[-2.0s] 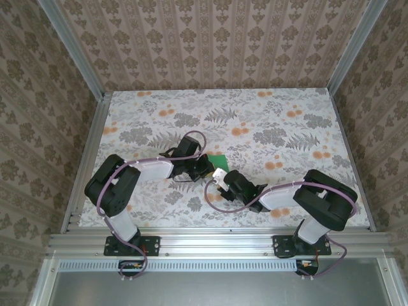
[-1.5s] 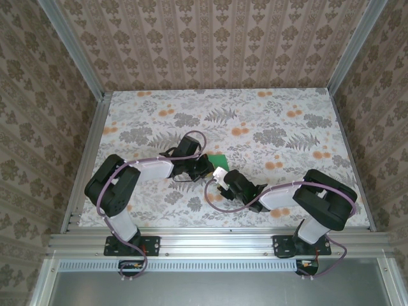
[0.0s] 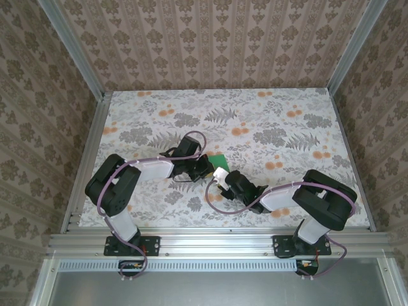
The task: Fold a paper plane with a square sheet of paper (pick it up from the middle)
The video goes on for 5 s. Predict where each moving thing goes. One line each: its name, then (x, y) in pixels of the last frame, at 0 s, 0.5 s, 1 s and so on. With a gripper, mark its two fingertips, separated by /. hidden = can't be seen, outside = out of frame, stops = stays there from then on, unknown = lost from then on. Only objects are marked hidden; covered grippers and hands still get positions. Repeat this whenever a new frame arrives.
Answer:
green folded paper: (219, 168) (218, 167) (218, 166) (218, 166) (217, 166) (217, 167) (216, 168) (215, 169) (214, 169) (210, 168) (207, 167)
robot's left gripper: (213, 172)/(213, 172) (210, 174)/(215, 170) (201, 170)/(211, 163) (201, 170)/(210, 164) (203, 169)/(213, 164) (205, 168)/(215, 160) (206, 171)/(215, 164) (208, 170)/(212, 167) (209, 168)/(209, 168) (208, 168)/(208, 168) (202, 169)/(209, 164)

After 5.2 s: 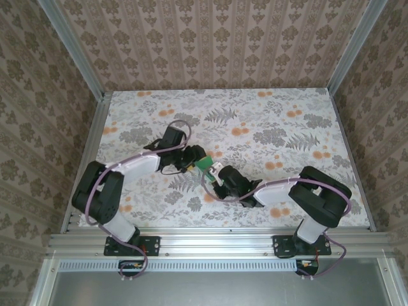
robot's left gripper: (194, 165)/(204, 157) (187, 167)/(195, 161) (198, 171)/(202, 169) (207, 167)/(211, 165) (208, 170)/(212, 168) (208, 170)/(212, 169) (210, 171)/(213, 169) stops
robot's right gripper: (215, 181)/(215, 181) (212, 180)/(212, 180) (211, 178)/(211, 179) (211, 178)/(211, 178) (212, 178)/(214, 179) (216, 180)/(217, 181) (218, 180)/(218, 180) (217, 179)/(217, 179) (216, 182)/(216, 182) (217, 184)/(218, 184) (219, 189)/(219, 189)

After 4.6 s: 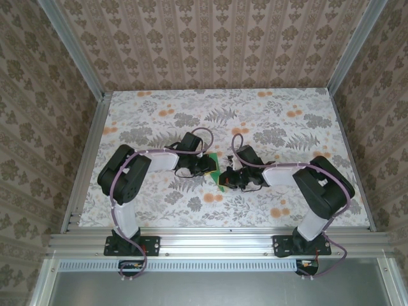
robot's left gripper: (212, 171)/(215, 170) (212, 171)/(215, 170) (213, 172)/(216, 170) (213, 172)/(216, 170) (213, 171)/(218, 169) (210, 165)/(217, 162) (211, 162)/(217, 158) (200, 150)/(206, 146) (201, 144)/(206, 142) (206, 161)/(211, 159) (204, 159)/(209, 157)

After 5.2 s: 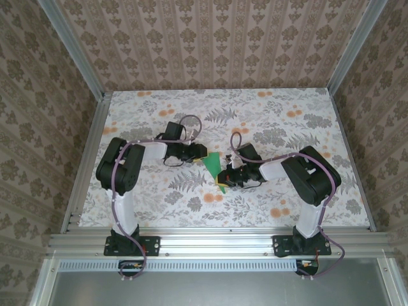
robot's left gripper: (203, 157)/(208, 155) (195, 151)/(200, 149) (201, 164)/(208, 161) (201, 166)/(209, 163) (206, 167)/(212, 164) (212, 165)/(216, 163) (212, 167)/(216, 165) (208, 162)/(217, 158) (206, 165)/(217, 161) (205, 169)/(217, 166) (208, 171)/(218, 169)
robot's right gripper: (217, 183)/(217, 183) (217, 183)/(217, 183) (217, 183)/(217, 183) (217, 183)/(218, 183) (217, 183)/(218, 183) (218, 183)/(218, 183) (224, 175)/(227, 177) (229, 175)/(234, 177) stops

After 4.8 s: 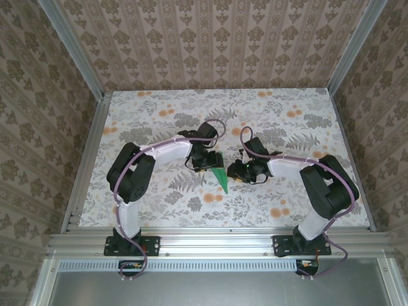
robot's left gripper: (206, 170)/(219, 167) (209, 171)/(215, 170) (210, 172)/(210, 171) (205, 172)/(205, 172) stops
robot's right gripper: (228, 175)/(234, 178) (228, 175)/(234, 178) (226, 173)/(231, 176) (220, 175)/(228, 178) (215, 175)/(224, 178) (215, 174)/(225, 178) (211, 175)/(219, 178) (212, 181)/(218, 182) (212, 178)/(220, 179) (211, 178)/(217, 178) (214, 178)/(215, 178)

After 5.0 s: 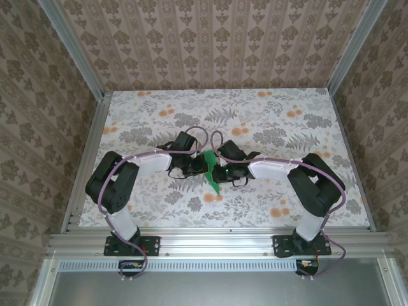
green folded paper: (212, 168) (220, 161) (225, 160) (229, 158) (230, 158) (232, 155) stops
robot's left gripper: (206, 171)/(207, 171) (198, 161)/(209, 158) (181, 166)/(193, 162) (180, 166)/(192, 161) (180, 167)/(192, 162) (180, 167)/(192, 162) (180, 168)/(192, 163) (180, 162)/(192, 157) stops
robot's right gripper: (214, 178)/(215, 178) (223, 168)/(224, 168) (231, 163)/(233, 163) (230, 165)/(234, 164) (230, 166)/(234, 166) (232, 162)/(234, 162) (232, 163)/(235, 163) (234, 159)/(235, 159) (233, 160)/(234, 160) (234, 159)/(235, 159) (235, 163)/(237, 162)

